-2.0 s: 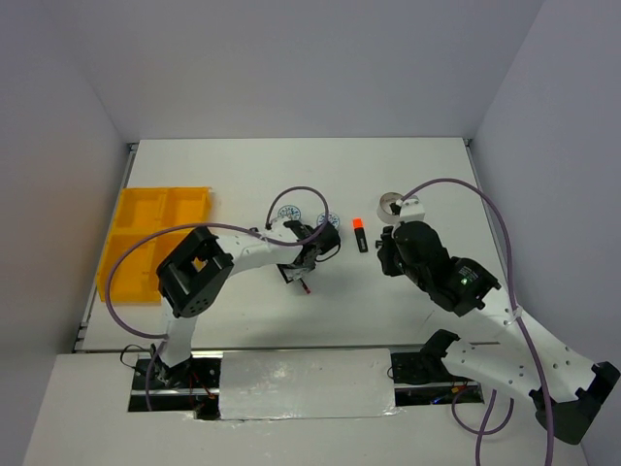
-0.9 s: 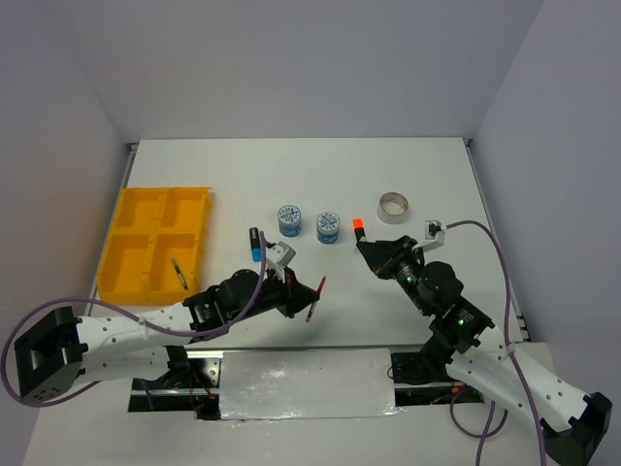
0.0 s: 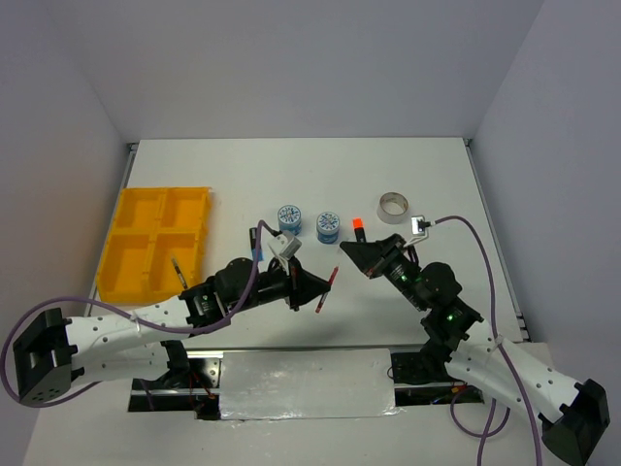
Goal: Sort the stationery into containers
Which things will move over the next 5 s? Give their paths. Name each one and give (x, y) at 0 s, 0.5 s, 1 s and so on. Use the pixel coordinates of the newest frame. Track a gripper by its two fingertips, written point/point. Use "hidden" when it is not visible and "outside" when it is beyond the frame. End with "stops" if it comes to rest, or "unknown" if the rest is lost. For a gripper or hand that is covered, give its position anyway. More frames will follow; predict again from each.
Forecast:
red pen: (329, 285) (328, 283) (327, 280) (328, 279) (327, 278) (326, 277) (324, 277) (334, 284) (315, 326) (290, 358) (288, 359)
robot's left gripper: (329, 285)/(329, 285) (329, 284)/(329, 284) (327, 279)/(327, 279) (328, 278)/(328, 278) (326, 278)/(326, 278) (326, 276)/(326, 276) (323, 275)/(323, 275) (322, 272)/(322, 272) (325, 266)/(325, 266) (308, 251)/(308, 251) (284, 283)/(304, 294)
robot's right gripper: (342, 241)/(344, 242) (342, 243)/(344, 243) (340, 248)/(341, 248) (336, 249)/(337, 249) (335, 253)/(337, 253) (333, 253)/(335, 253) (330, 255)/(332, 254) (325, 252)/(327, 251) (320, 264)/(324, 260) (332, 266)/(336, 265) (335, 271)/(352, 268)

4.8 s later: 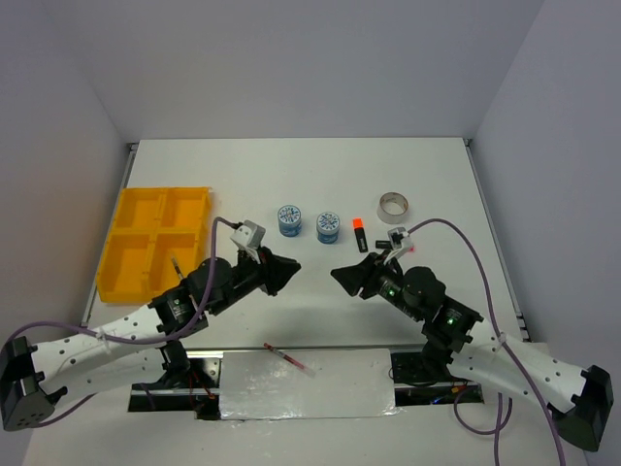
red pen: (288, 359) (288, 359) (288, 359) hidden hidden hidden (287, 355) (303, 330) (328, 289) (340, 273) (342, 274)
robot's left gripper: (295, 261)/(301, 264) (276, 303)/(299, 322) (289, 328)/(307, 358) (285, 337)/(294, 373) (281, 331)/(286, 366) (280, 344)/(283, 369) (282, 351)/(282, 359) (288, 342)/(289, 348) (325, 276)/(328, 281) (338, 269)/(342, 273) (342, 274)/(346, 279)
robot's right gripper: (332, 270)/(342, 268) (337, 271)/(358, 262) (344, 285)/(363, 269) (351, 291)/(368, 272) (385, 288)/(401, 267) (392, 290)/(408, 268) (394, 290)/(410, 268) (395, 287)/(412, 265) (367, 241)/(388, 231) (346, 250)/(358, 226) (326, 249)/(333, 235)

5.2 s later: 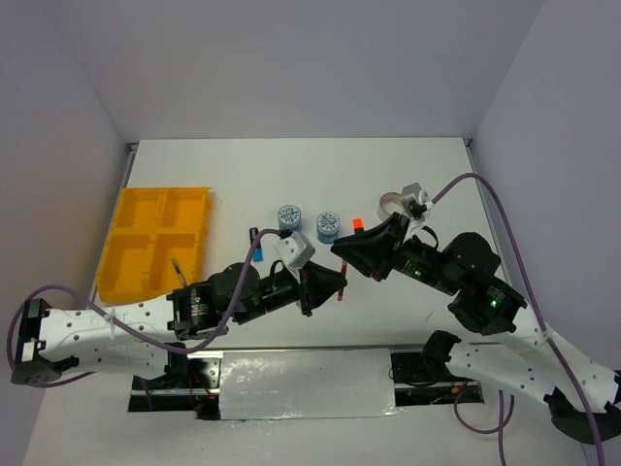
red pen: (343, 275) (337, 268) (327, 266) (316, 285) (314, 309) (322, 294) (332, 273) (334, 274) (333, 277) (329, 274) (317, 273)
robot's left gripper: (343, 275)/(346, 279) (337, 274)/(341, 278) (328, 260)/(331, 264) (314, 263)/(318, 267) (302, 172)/(302, 172) (266, 215)/(290, 236) (316, 272)/(328, 300) (333, 269)/(341, 287) (339, 272)/(343, 282) (338, 272)/(339, 275) (323, 268)/(325, 271)
robot's right gripper: (330, 244)/(332, 240) (327, 247)/(330, 243) (325, 237)/(327, 233) (315, 241)/(317, 238) (307, 311)/(309, 308) (310, 274)/(313, 271) (333, 238)/(337, 237) (331, 239)/(334, 237) (327, 240)/(331, 239) (325, 243)/(328, 241) (316, 240)/(319, 239)

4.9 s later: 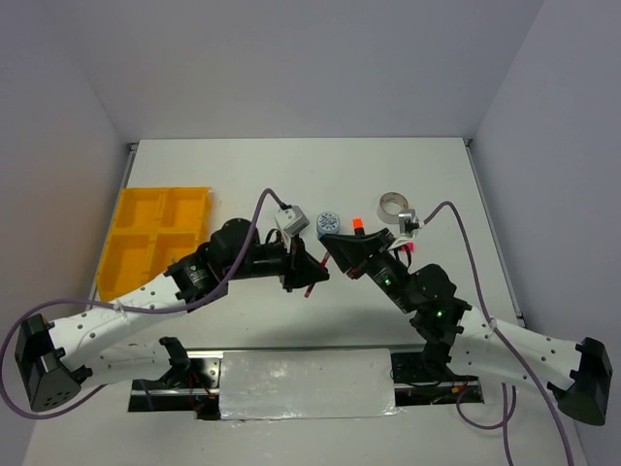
red pen: (319, 272) (310, 276) (295, 277) (287, 278) hidden hidden hidden (173, 268) hidden hidden hidden
blue-capped highlighter: hidden (255, 244) (255, 244) (255, 244) (255, 244) (255, 244) (255, 244) (255, 244) (255, 244) (258, 243) (239, 220)
robot's left gripper: (327, 268)/(329, 271) (315, 272)/(317, 275) (301, 283)/(302, 286) (260, 254)/(263, 255) (170, 232)/(174, 231) (164, 252)/(167, 250) (160, 267)/(173, 259) (148, 243)/(177, 221) (231, 230)/(264, 224) (248, 245)/(269, 242) (248, 234)/(257, 233)
robot's right gripper: (319, 240)/(321, 238) (312, 243)/(314, 241) (298, 265)/(312, 256) (349, 234)/(367, 218) (354, 257)/(372, 241) (353, 262)/(372, 245) (346, 264)/(366, 247) (344, 265)/(364, 248) (351, 273)/(370, 258) stops

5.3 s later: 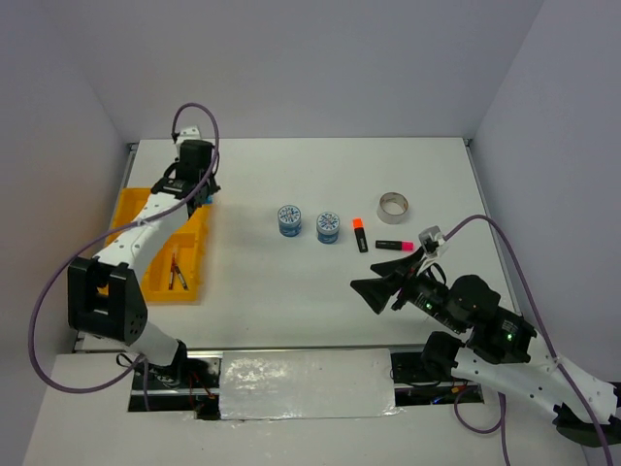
blue-capped highlighter: (207, 187) (185, 203) hidden (193, 213) (193, 213) (193, 213) (193, 213) hidden (193, 213) stops
orange-capped highlighter: (360, 235) (360, 235) (360, 235) (360, 235) hidden hidden hidden hidden hidden (184, 216) (184, 216)
robot's left gripper: (199, 186)/(209, 183) (173, 205)/(191, 199) (202, 194)/(235, 185) (327, 215)/(361, 210) (346, 227)/(373, 225) (359, 231)/(364, 231) (361, 203)/(371, 204) (196, 162)/(207, 159) (172, 180)/(181, 176) (158, 198)/(189, 187) (167, 188)/(206, 185)
robot's right gripper: (349, 279)/(369, 264) (342, 283)/(362, 267) (351, 276)/(375, 265) (419, 253)/(445, 260) (410, 261)/(437, 264) (408, 265)/(434, 266) (404, 265)/(430, 264) (377, 270)/(405, 265) (367, 273)/(396, 265) (360, 268)/(392, 262) (382, 234)/(411, 253)

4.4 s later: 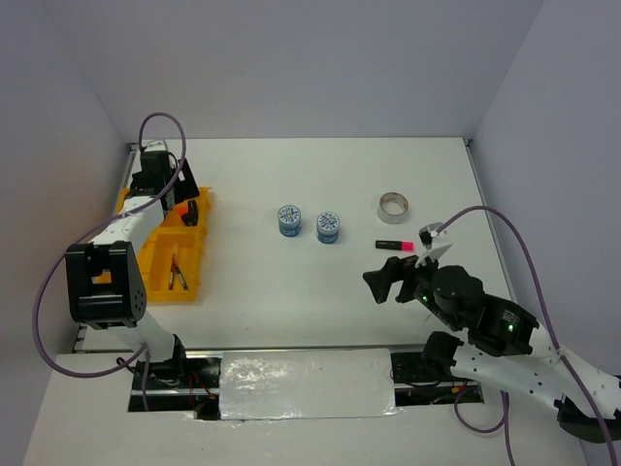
pink-capped highlighter: (394, 246) (394, 246) (394, 246) (394, 247) (395, 253) (356, 240) (312, 235) (287, 234) (234, 216) (183, 199) hidden
robot's left gripper: (162, 199)/(192, 189) (173, 168)/(212, 162) (174, 245)/(210, 245) (176, 242)/(212, 243) (177, 242)/(213, 244) (232, 238)/(258, 247) (285, 238)/(303, 248) (297, 237)/(299, 238) (215, 199)/(219, 197) (179, 191)/(184, 189) (166, 197)/(196, 184)
robot's right gripper: (362, 272)/(394, 263) (375, 241)/(407, 254) (409, 226)/(423, 255) (403, 230)/(412, 254) (407, 251)/(408, 253) (374, 215)/(381, 221) (301, 215)/(310, 217) (288, 219)/(297, 220) (329, 208)/(358, 218) (329, 227)/(358, 229) (332, 226)/(362, 226)

